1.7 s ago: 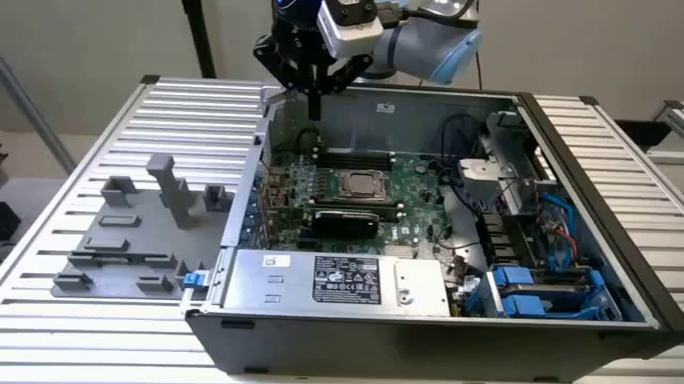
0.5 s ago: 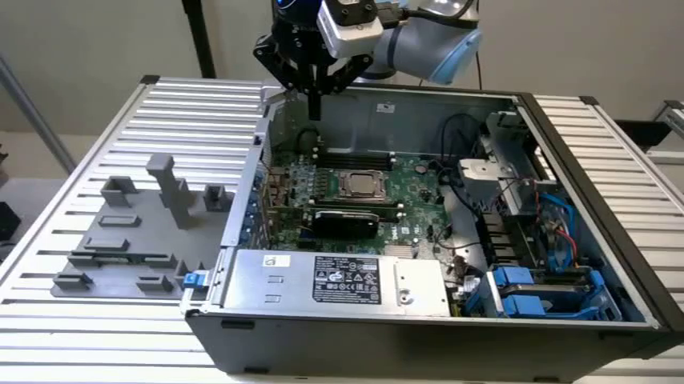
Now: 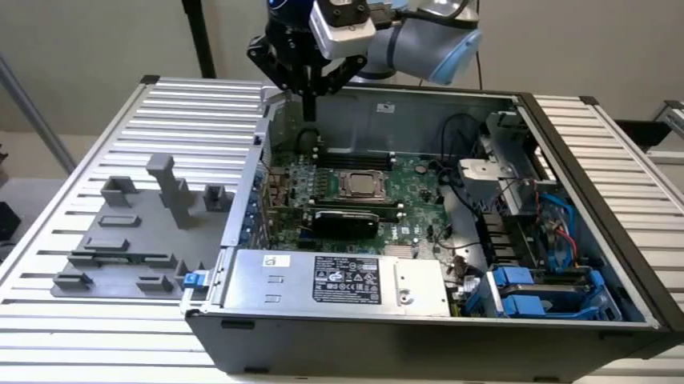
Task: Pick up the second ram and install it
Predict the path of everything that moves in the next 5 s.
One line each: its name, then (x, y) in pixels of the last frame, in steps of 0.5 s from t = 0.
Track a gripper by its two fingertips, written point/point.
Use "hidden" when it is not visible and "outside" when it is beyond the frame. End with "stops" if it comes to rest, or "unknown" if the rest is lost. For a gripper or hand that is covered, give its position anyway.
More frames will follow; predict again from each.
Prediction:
gripper: (313, 118)/(313, 118) (296, 120)/(296, 120) (278, 123)/(278, 123) (265, 127)/(265, 127) (246, 130)/(246, 130) (226, 131)/(226, 131) (206, 134)/(206, 134) (186, 137)/(186, 137) (167, 139)/(167, 139) (148, 142)/(148, 142) (130, 146)/(130, 146)

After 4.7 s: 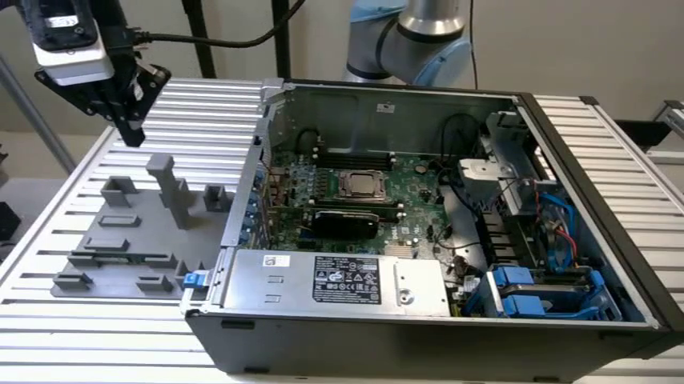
gripper: (141, 143)/(141, 143) (123, 147)/(123, 147) (106, 150)/(106, 150) (88, 154)/(88, 154) (79, 162)/(79, 162) (75, 169)/(75, 169) stops

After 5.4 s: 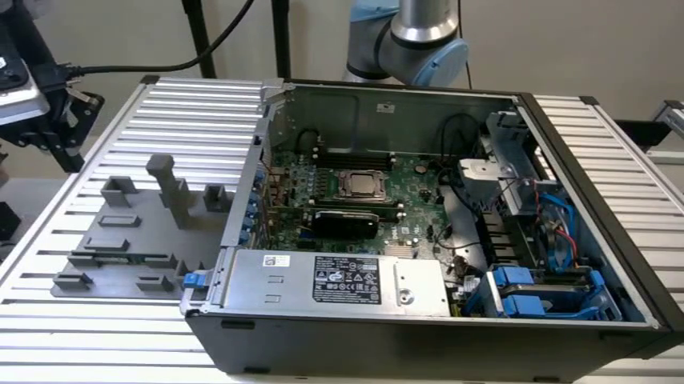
gripper: (77, 169)/(77, 169) (78, 170)/(78, 170) (78, 171)/(78, 171) (79, 173)/(79, 173) (81, 175)/(81, 175) (82, 177)/(82, 177) (84, 180)/(84, 180) (85, 182)/(85, 182) (87, 185)/(87, 185) stops

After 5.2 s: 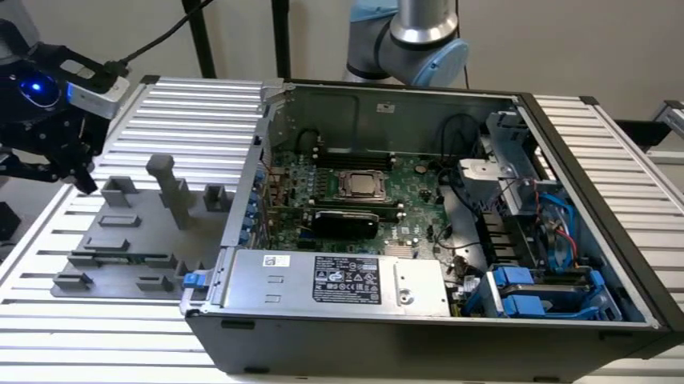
gripper: (90, 190)/(90, 190) (91, 192)/(91, 192) (91, 193)/(91, 193) (92, 194)/(92, 194) (94, 198)/(94, 198) (95, 203)/(95, 203) (96, 206)/(96, 206) (97, 209)/(97, 209) (97, 213)/(97, 213) (97, 220)/(97, 220) (105, 225)/(105, 225)

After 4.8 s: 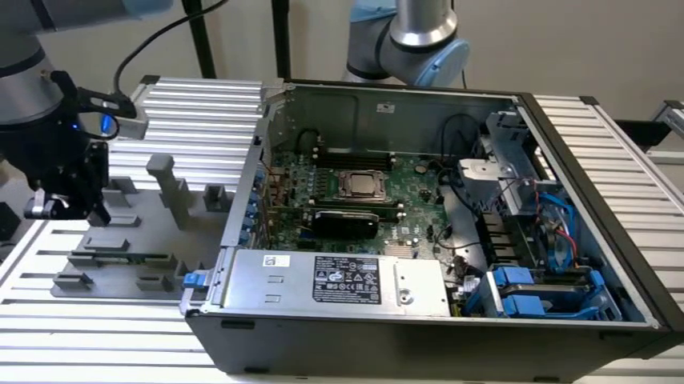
gripper: (102, 223)/(102, 223) (118, 198)/(88, 249) (121, 202)/(92, 253) (124, 206)/(96, 257) (126, 210)/(99, 260) (128, 214)/(102, 265) (131, 219)/(105, 269) (132, 222)/(106, 273) (134, 227)/(109, 278) stops

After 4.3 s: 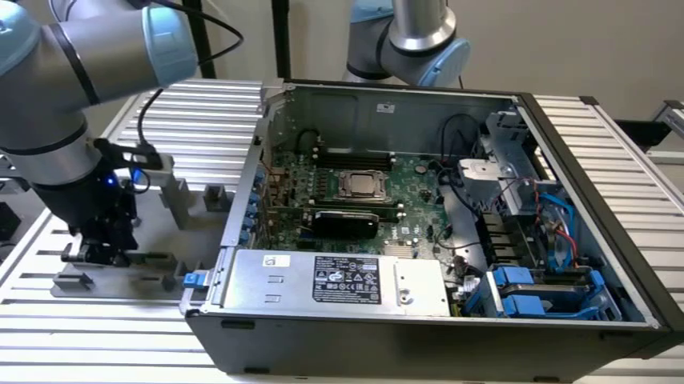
gripper: (136, 228)/(111, 279) (138, 229)/(113, 279) (139, 227)/(115, 278) (139, 227)/(115, 277) (130, 256)/(130, 256) stops

